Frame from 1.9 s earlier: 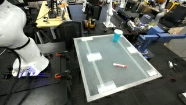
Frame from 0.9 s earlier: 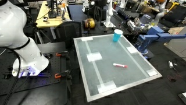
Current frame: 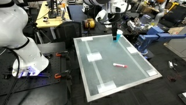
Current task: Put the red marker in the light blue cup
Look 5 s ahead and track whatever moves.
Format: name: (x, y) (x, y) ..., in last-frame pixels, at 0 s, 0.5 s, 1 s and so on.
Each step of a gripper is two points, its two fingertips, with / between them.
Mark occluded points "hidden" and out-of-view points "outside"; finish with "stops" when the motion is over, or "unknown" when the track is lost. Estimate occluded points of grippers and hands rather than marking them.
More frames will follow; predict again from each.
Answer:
gripper: (115, 39)/(115, 34) (119, 48)/(119, 41) (119, 55)/(121, 47) (119, 61)/(121, 53) (120, 64)/(121, 56) (119, 64)/(121, 56) (121, 64)/(122, 57) (121, 65)/(122, 58) (120, 67)/(121, 60) (119, 67)/(120, 62) (119, 66)/(120, 64)

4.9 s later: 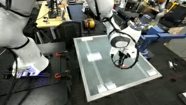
red and white marker: (120, 65) (122, 64) (127, 58) (128, 52) (127, 46) (124, 42) (124, 41) (124, 41) hidden hidden hidden
gripper: (119, 66)/(120, 64) (121, 65)/(121, 63) (127, 59)/(126, 57) (129, 52)/(128, 51) (127, 46)/(126, 45) (123, 43)/(122, 42) (123, 43)/(122, 42) (123, 41)/(123, 40) (125, 37)/(124, 36) (126, 33)/(124, 32) (124, 31)/(123, 30)

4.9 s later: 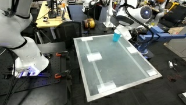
gripper: (124, 31)/(123, 30) (124, 32)/(122, 30) (124, 30)/(122, 29) (123, 28)/(121, 27) (122, 27)/(120, 27) (122, 26)/(120, 26) (121, 27)/(120, 26) (120, 28)/(119, 27) (120, 29)/(118, 28) (119, 30)/(118, 29) (121, 32)/(115, 29)

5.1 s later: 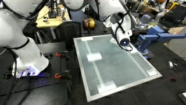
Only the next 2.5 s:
gripper: (122, 32)/(115, 29) (122, 30)/(115, 28) (124, 26)/(116, 25) (126, 20)/(117, 19) (126, 16)/(117, 15) (125, 15)/(115, 14)

